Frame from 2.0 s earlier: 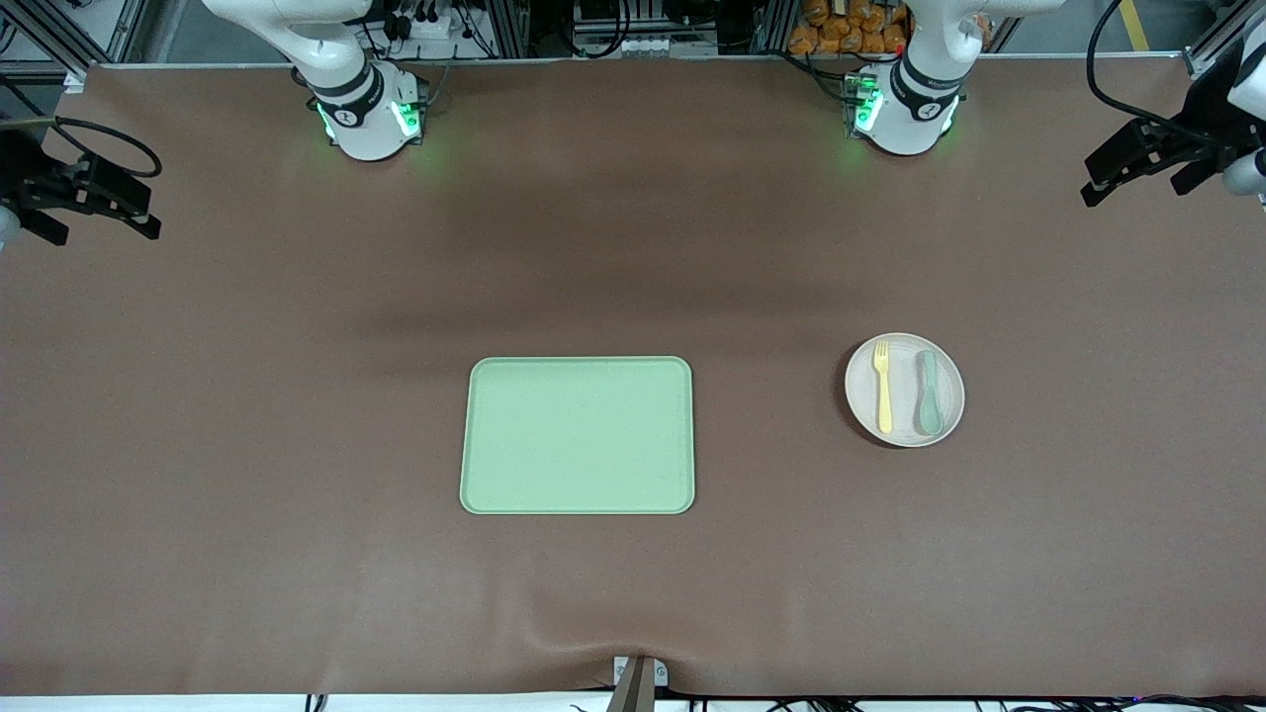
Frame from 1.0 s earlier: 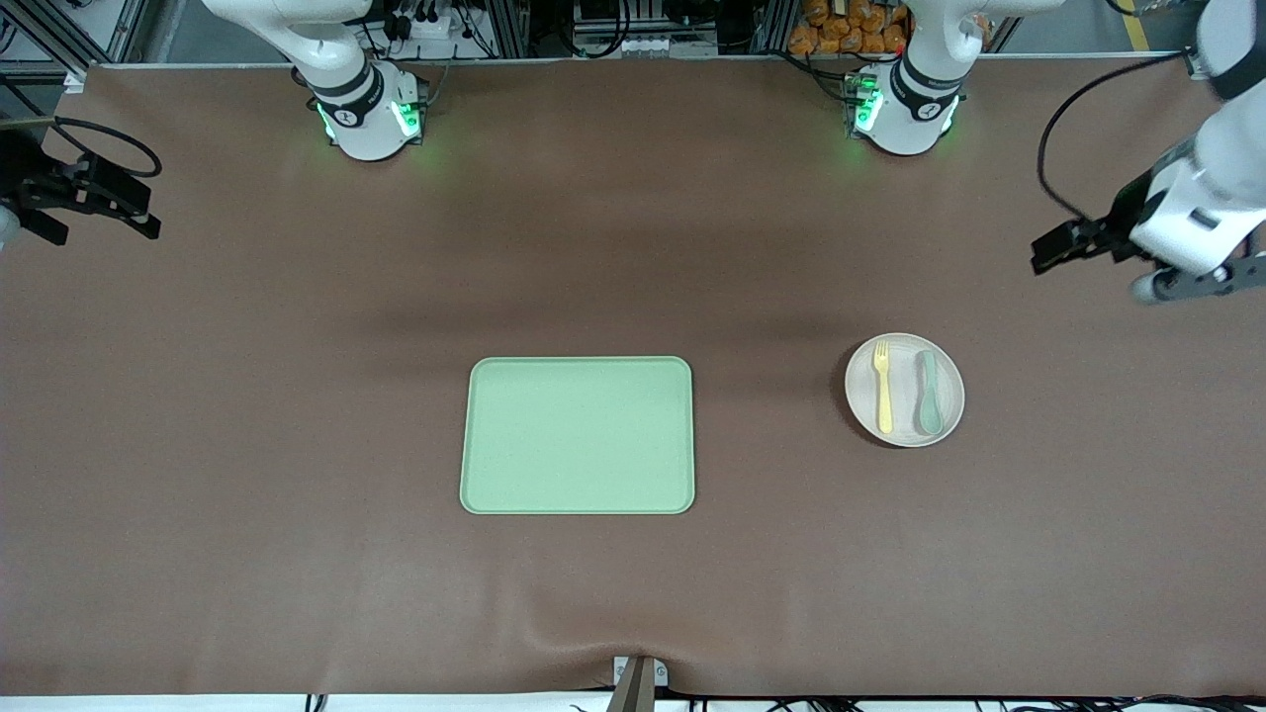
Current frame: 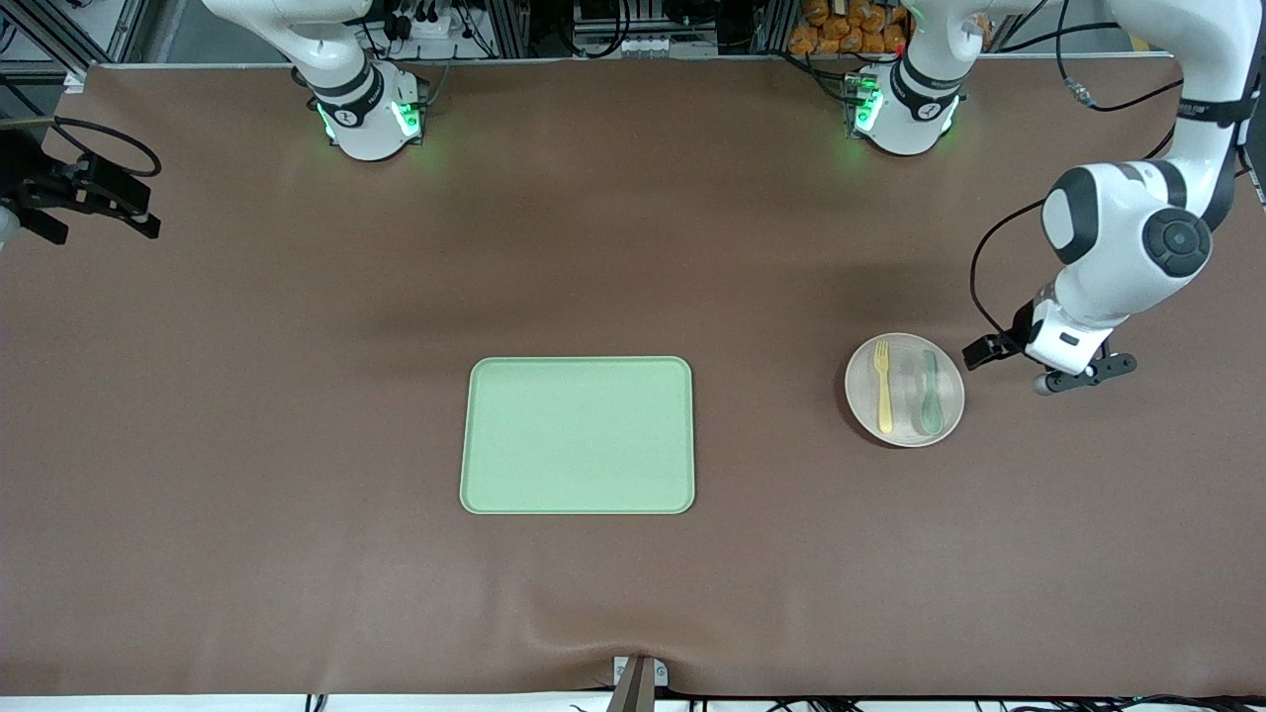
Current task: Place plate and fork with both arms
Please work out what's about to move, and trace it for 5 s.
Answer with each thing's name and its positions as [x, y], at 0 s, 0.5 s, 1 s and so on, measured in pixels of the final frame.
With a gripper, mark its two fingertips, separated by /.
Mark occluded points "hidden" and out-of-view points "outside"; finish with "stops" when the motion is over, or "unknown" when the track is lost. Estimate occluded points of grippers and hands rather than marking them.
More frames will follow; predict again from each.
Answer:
round beige plate: [904, 390] [904, 390] [904, 390] [904, 390] [881, 404] [857, 419] [807, 434] [734, 446] [653, 433] [619, 425] [617, 431]
yellow fork: [882, 386] [882, 386] [882, 386] [882, 386] [859, 401] [835, 416] [786, 430] [715, 439] [636, 426] [605, 417] [601, 425]
pale green spoon: [930, 394] [930, 394] [930, 394] [930, 394] [907, 407] [885, 421] [836, 436] [765, 450] [680, 440] [645, 433] [643, 439]
robot's left gripper: [973, 356]/[1024, 341] [959, 368]/[998, 356] [953, 371]/[984, 362] [944, 371]/[962, 365] [939, 374]/[945, 372] [915, 388]/[917, 386] [879, 415]/[881, 414] [789, 430]/[792, 429] [695, 423]/[698, 423] [668, 410]/[671, 410] [671, 420]/[675, 420]
robot's right gripper: [69, 236]/[154, 231] [69, 236]/[154, 231] [69, 236]/[154, 231] [69, 236]/[154, 230] [69, 236]/[154, 230] [69, 236]/[154, 230] [69, 236]/[154, 230] [70, 236]/[155, 230] [72, 238]/[157, 232] [91, 250]/[173, 243] [116, 268]/[195, 260]

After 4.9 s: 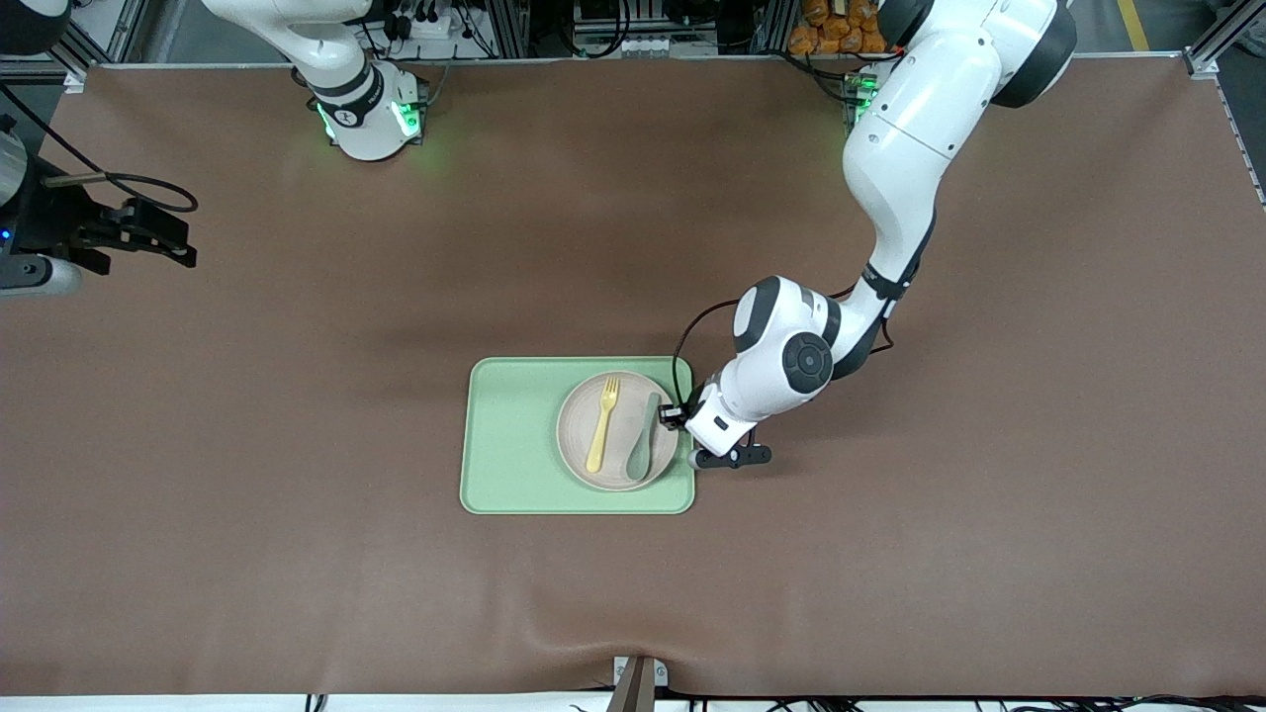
robot's left gripper: [671, 420]/[674, 419] [670, 442]/[705, 438] [891, 438]/[952, 421] [1104, 347]/[1171, 322] [1181, 317]/[1255, 297] [1120, 305]/[1197, 293] [1105, 279]/[1181, 265] [1091, 263]/[1173, 249] stops
robot's right gripper: [112, 266]/[192, 259] [167, 288]/[240, 277] [294, 332]/[364, 331] [429, 357]/[494, 362] [514, 404]/[576, 407] [548, 429]/[602, 431] [574, 423]/[617, 424] [578, 428]/[613, 429] [580, 428]/[610, 429] [582, 427]/[609, 429] [592, 429]/[601, 429]

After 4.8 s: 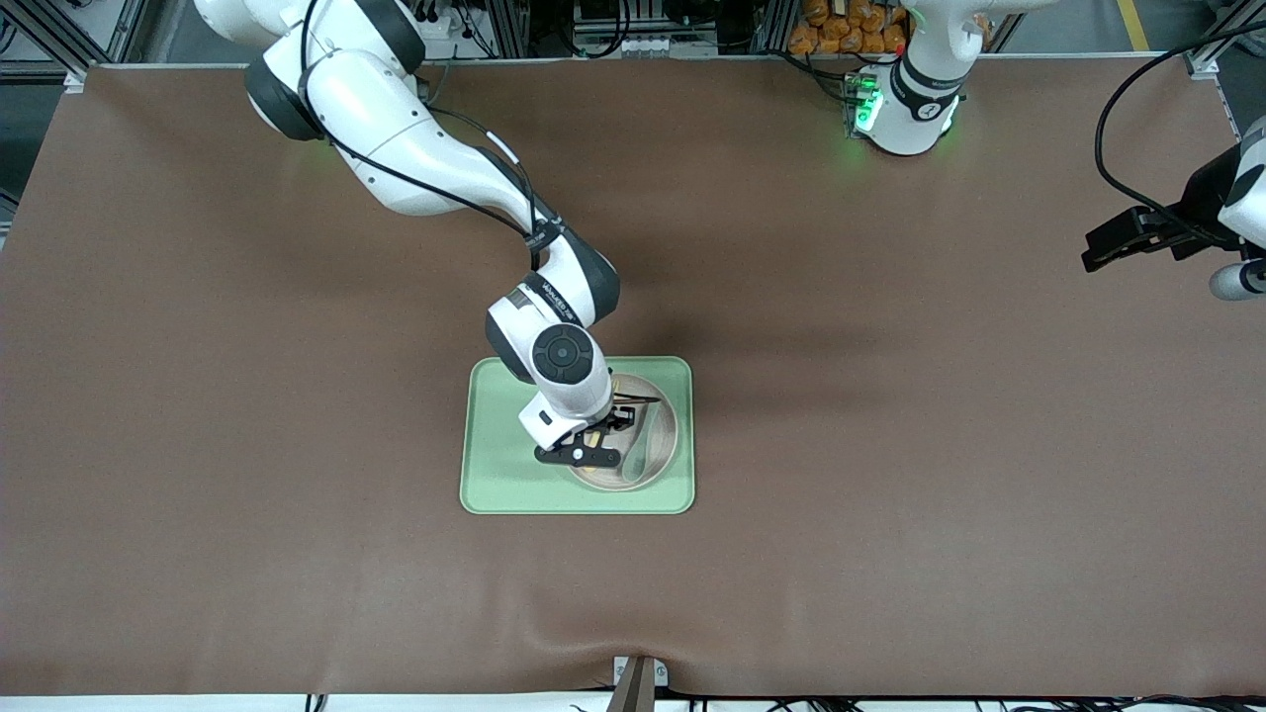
yellow fork: [601, 425] [596, 428] [590, 432] [560, 454] [521, 457] [511, 453] [524, 437] stops
robot's right gripper: [586, 428]/[606, 429] [595, 430]/[600, 431] [596, 434]/[601, 434] [557, 460]/[562, 461] [519, 460]/[524, 461] [511, 455]/[516, 456] [524, 440]/[529, 440] [515, 440]/[519, 441] [520, 440]/[524, 440] [513, 438]/[531, 439] [488, 437]/[531, 440]

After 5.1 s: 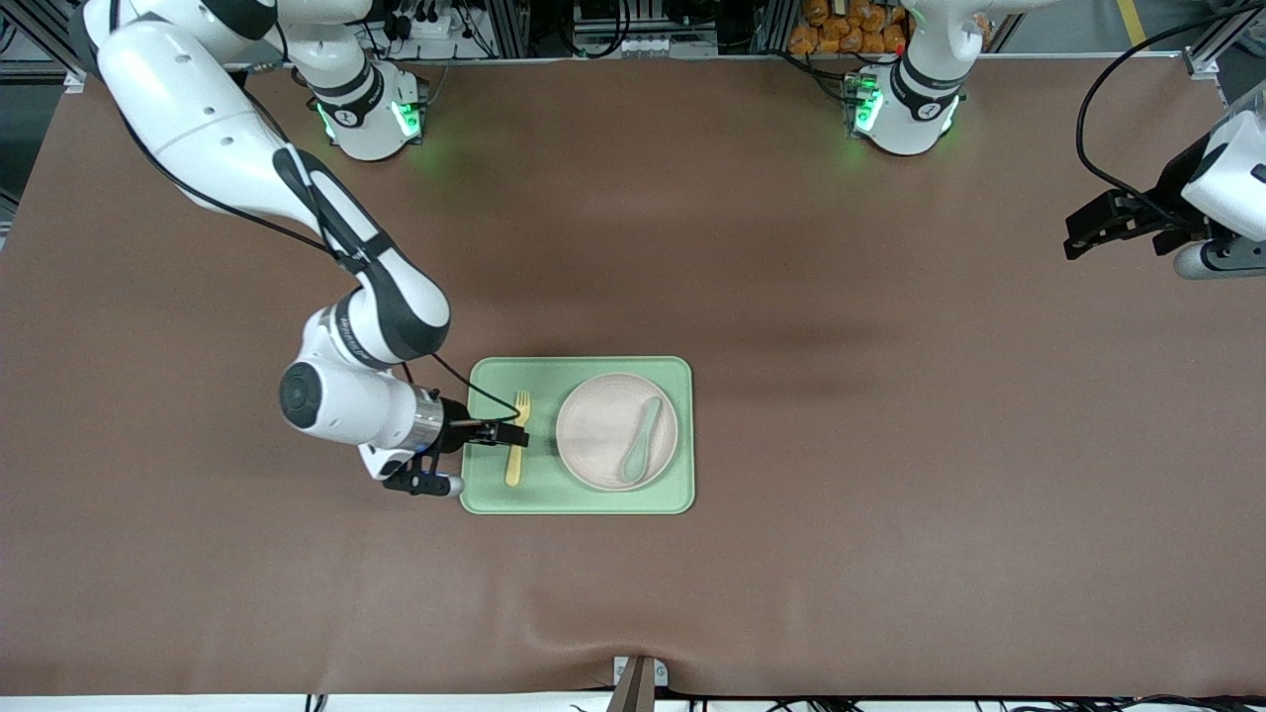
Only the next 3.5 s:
robot's left gripper: [1071, 251]/[1153, 244] [1069, 252]/[1151, 245] [1062, 245]/[1145, 240] [1058, 229]/[1142, 225] stops
robot's right gripper: [479, 438]/[523, 441] [399, 427]/[451, 429] [301, 382]/[361, 385] [200, 282]/[271, 286] [167, 236]/[243, 237] [129, 243]/[213, 245] [125, 241]/[209, 242] [109, 251]/[193, 250]

